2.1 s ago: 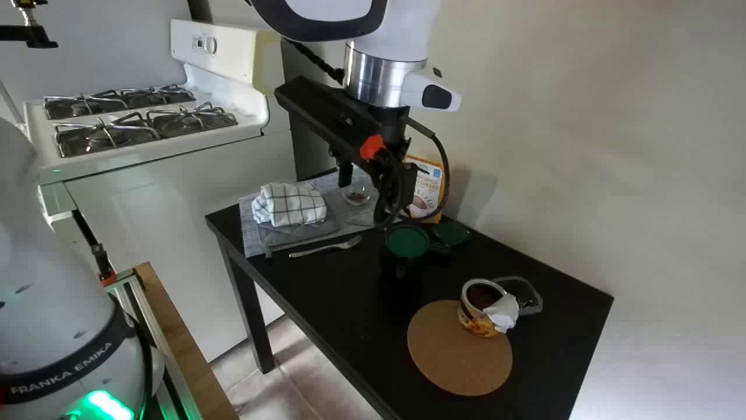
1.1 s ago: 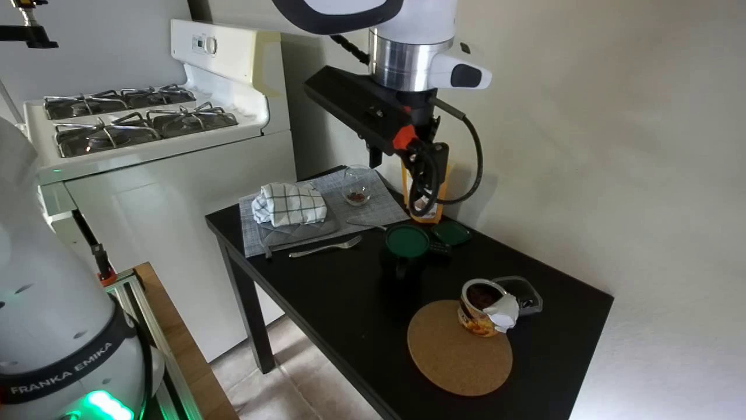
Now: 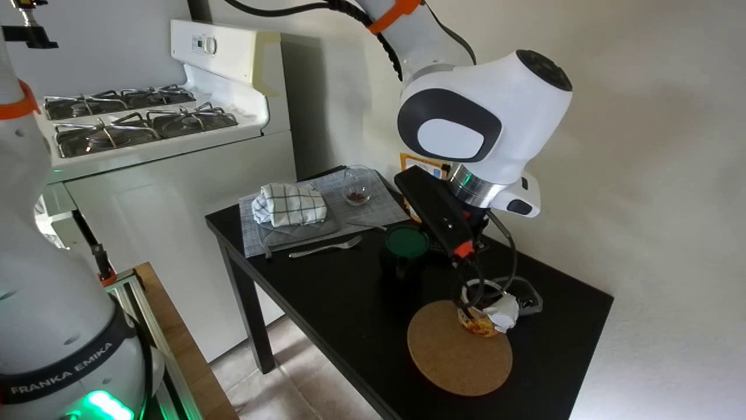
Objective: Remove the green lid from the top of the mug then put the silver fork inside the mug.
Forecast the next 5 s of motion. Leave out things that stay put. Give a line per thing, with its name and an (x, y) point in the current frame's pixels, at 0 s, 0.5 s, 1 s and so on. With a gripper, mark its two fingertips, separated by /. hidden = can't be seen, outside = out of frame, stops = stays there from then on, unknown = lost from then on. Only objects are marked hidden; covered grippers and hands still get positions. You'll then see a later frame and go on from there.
round green lid: (407, 241) (407, 241) (407, 240) (417, 225) (428, 216) hidden (488, 241) (483, 236) (479, 234) (478, 242) (478, 259)
gripper: (447, 267)/(423, 233) (435, 262)/(425, 248) (429, 256)/(422, 246) (424, 248)/(424, 247) (462, 224)/(461, 224) (522, 241)/(521, 240) (508, 267)/(508, 266) (487, 249)/(487, 249) (492, 246)/(492, 245) (488, 257)/(488, 257) (488, 269)/(485, 263)

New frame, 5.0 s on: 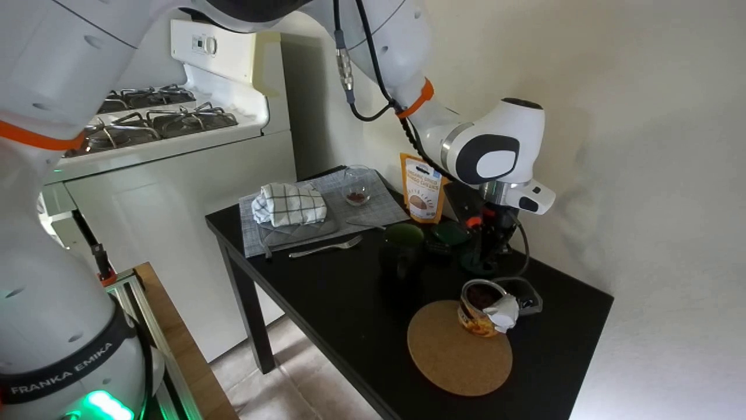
gripper: (488, 269)/(485, 263) (490, 268)/(477, 248) (470, 254)/(443, 229) (420, 221)/(388, 196) (384, 206)/(353, 179) (371, 218)/(344, 194) (345, 228)/(319, 206) (347, 230)/(329, 208) (333, 248)/(322, 226) (344, 255)/(334, 235) (340, 253)/(331, 239)

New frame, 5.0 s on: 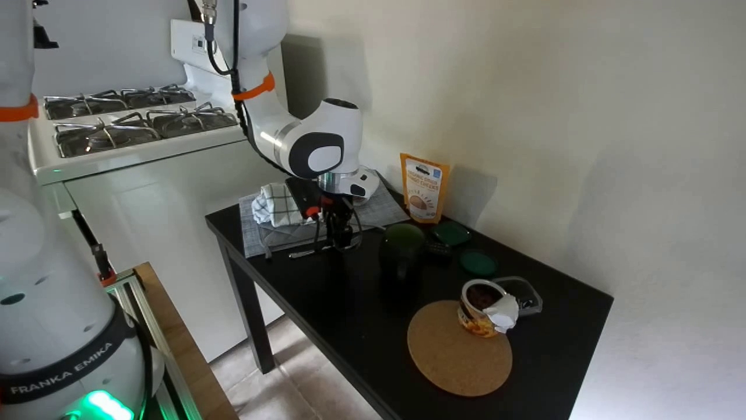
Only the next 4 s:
silver fork: (328, 246) (330, 247) (333, 241) (341, 213) (375, 195) (415, 181) (436, 189) (432, 204) (424, 223)
gripper: (340, 253)/(331, 239) (339, 249)/(337, 246) (340, 243)/(338, 241) (343, 217)/(342, 215) (376, 187)/(375, 185) (417, 180)/(416, 178) (437, 189)/(436, 187) (434, 207)/(433, 204) (424, 226)/(423, 224)

